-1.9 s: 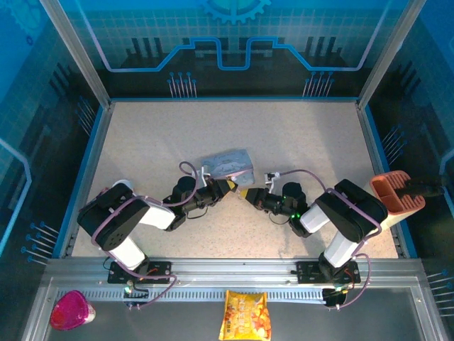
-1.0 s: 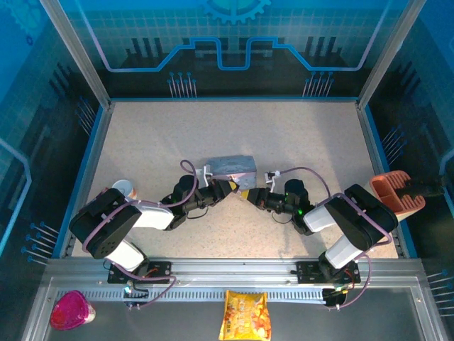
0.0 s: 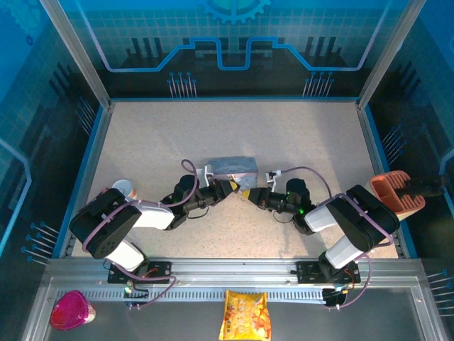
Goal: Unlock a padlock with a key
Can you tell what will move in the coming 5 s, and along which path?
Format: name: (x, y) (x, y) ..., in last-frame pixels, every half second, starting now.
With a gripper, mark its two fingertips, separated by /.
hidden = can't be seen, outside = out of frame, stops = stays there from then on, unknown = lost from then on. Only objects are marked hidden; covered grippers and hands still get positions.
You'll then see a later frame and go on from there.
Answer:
blue and pink tin box: (232, 173) (233, 174) (235, 175) (236, 175) (237, 175) (237, 174) (238, 173) (239, 172) (241, 180) (239, 183) (237, 184)
small black padlock: (236, 188) (237, 188) (238, 188) (239, 189) (240, 190) (241, 190) (242, 190) (242, 191) (243, 201) (239, 205) (234, 207)
small silver key: (241, 193) (242, 194) (243, 194) (244, 195) (245, 195) (245, 195) (246, 195) (247, 195) (247, 206) (243, 210) (238, 212)
robot's left gripper: (236, 184)/(237, 183) (236, 184)/(237, 183) (237, 184)/(238, 184) (238, 185)/(238, 184) (239, 187)/(240, 187) (241, 188)/(241, 187) (241, 188)/(242, 187) (242, 188)/(242, 187) (246, 196)/(246, 196) (236, 201)/(238, 201) (231, 203)/(232, 203)
robot's right gripper: (244, 193)/(244, 193) (245, 193)/(245, 193) (247, 193)/(247, 193) (247, 193)/(247, 193) (248, 194)/(248, 194) (250, 192)/(250, 192) (250, 190)/(250, 190) (248, 190)/(248, 190) (253, 184)/(260, 185) (257, 194)/(266, 189) (250, 204)/(259, 193)

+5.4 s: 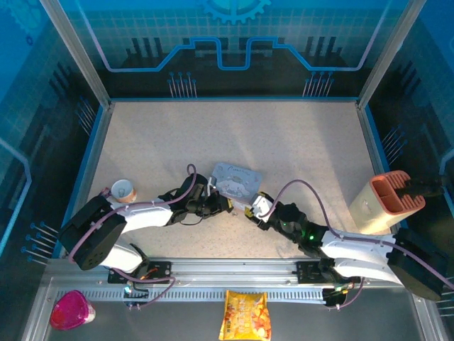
blue and pink tin box: (236, 185) (236, 183) (235, 182) (235, 181) (235, 181) (236, 180) (239, 179) (241, 179) (244, 180) stops
small black padlock: (231, 208) (230, 206) (230, 204) (230, 202) (230, 201) (232, 201) (234, 201) (235, 201) (236, 202) (239, 202) (242, 201)
small silver key: (233, 213) (233, 211) (232, 209) (232, 207) (232, 206) (233, 206) (236, 207) (237, 207) (238, 208) (241, 209) (244, 208)
robot's left gripper: (229, 203)/(231, 203) (229, 198)/(230, 198) (229, 198)/(230, 197) (229, 198)/(230, 197) (229, 197)/(231, 196) (231, 194)/(232, 193) (231, 197)/(236, 194) (204, 184)/(217, 178) (212, 175)/(226, 172) (214, 173)/(227, 170) (214, 171)/(227, 168)
robot's right gripper: (248, 206)/(256, 195) (235, 217)/(240, 209) (233, 209)/(237, 203) (234, 208)/(237, 204) (234, 204)/(237, 202) (236, 201)/(237, 201) (238, 206)/(239, 206) (239, 207)/(239, 207) (241, 208)/(242, 208) (242, 211)/(250, 208) (246, 203)/(256, 200)

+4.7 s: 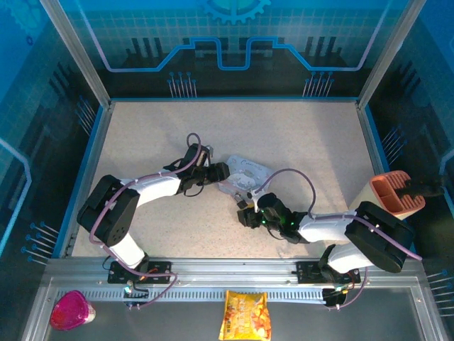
blue and pink tin box: (245, 179) (245, 175) (245, 175) (245, 175) (245, 170) (245, 166) (245, 166) (245, 165) (246, 164) (248, 163) (249, 163)
small black padlock: (241, 203) (243, 200) (244, 200) (246, 199) (252, 191) (258, 183) (261, 180) (263, 178) (264, 176) (267, 175) (268, 175)
robot's left gripper: (214, 172)/(227, 170) (215, 171)/(227, 168) (215, 172)/(227, 168) (216, 173)/(227, 169) (225, 179)/(235, 174) (232, 182)/(243, 177) stops
robot's right gripper: (241, 210)/(250, 206) (244, 203)/(253, 200) (245, 204)/(249, 203) (250, 202)/(251, 202) (258, 196)/(259, 196) (261, 185)/(262, 185) (262, 184)/(263, 185) (262, 180)/(263, 181) (264, 180)/(265, 180) (268, 178)/(269, 178) (271, 179)/(273, 179)

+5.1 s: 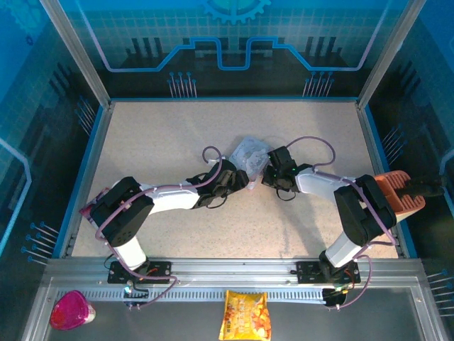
small black padlock: (268, 175) (271, 175) (270, 174) (273, 171) (279, 168) (288, 180) (290, 195) stops
robot's left gripper: (234, 180)/(245, 176) (234, 180)/(245, 176) (234, 180)/(245, 176) (234, 180)/(245, 175) (233, 180)/(244, 175) (214, 183)/(230, 183) (219, 177)/(236, 185) (226, 173)/(243, 184) (183, 174)/(210, 182) (151, 169)/(180, 171) (143, 167)/(169, 168)
robot's right gripper: (271, 179)/(272, 179) (271, 180)/(272, 180) (270, 179)/(271, 180) (266, 172)/(267, 173) (279, 173)/(280, 174) (287, 188)/(289, 189) (290, 202)/(292, 203) (288, 197)/(297, 201) (284, 184)/(305, 185) (288, 183)/(313, 178) (292, 173)/(317, 170)

